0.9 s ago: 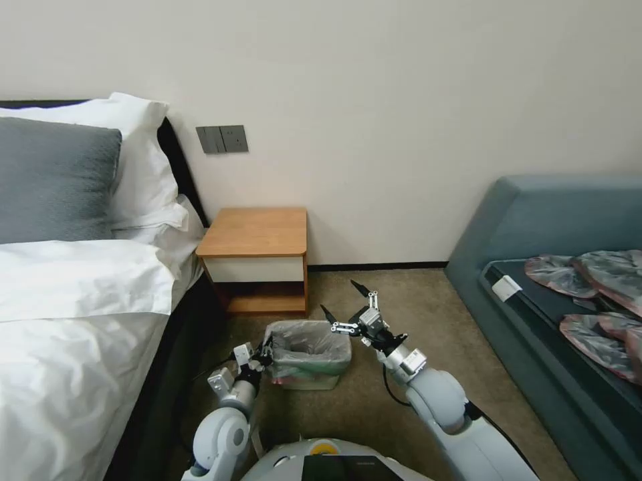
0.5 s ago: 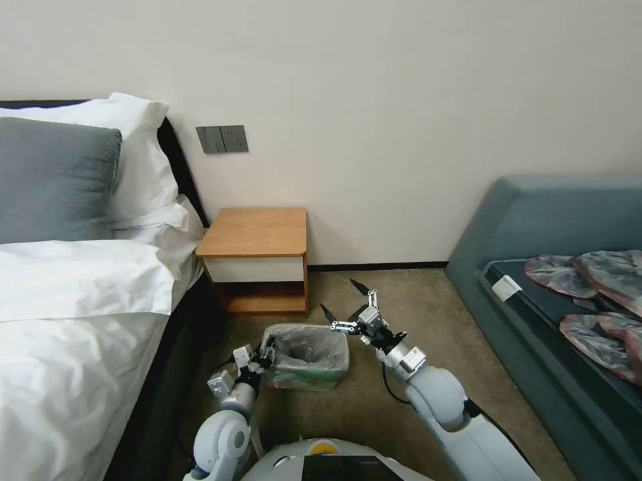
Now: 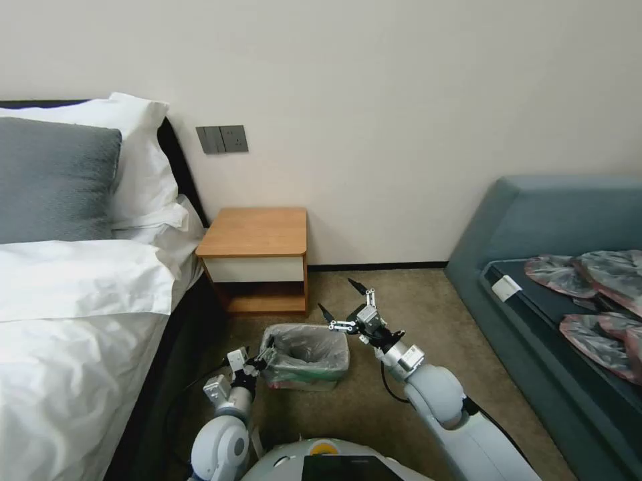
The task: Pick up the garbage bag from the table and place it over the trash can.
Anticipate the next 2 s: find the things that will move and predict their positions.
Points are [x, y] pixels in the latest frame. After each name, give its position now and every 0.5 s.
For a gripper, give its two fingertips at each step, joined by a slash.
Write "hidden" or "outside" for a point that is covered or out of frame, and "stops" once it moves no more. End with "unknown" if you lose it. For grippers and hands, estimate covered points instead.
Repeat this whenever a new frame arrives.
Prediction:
left gripper: [248, 332]/[274, 337] [235, 319]/[269, 320] [227, 318]/[265, 318] stops
right gripper: [318, 303]/[347, 278] [345, 297]/[379, 290] [357, 314]/[392, 316] stops

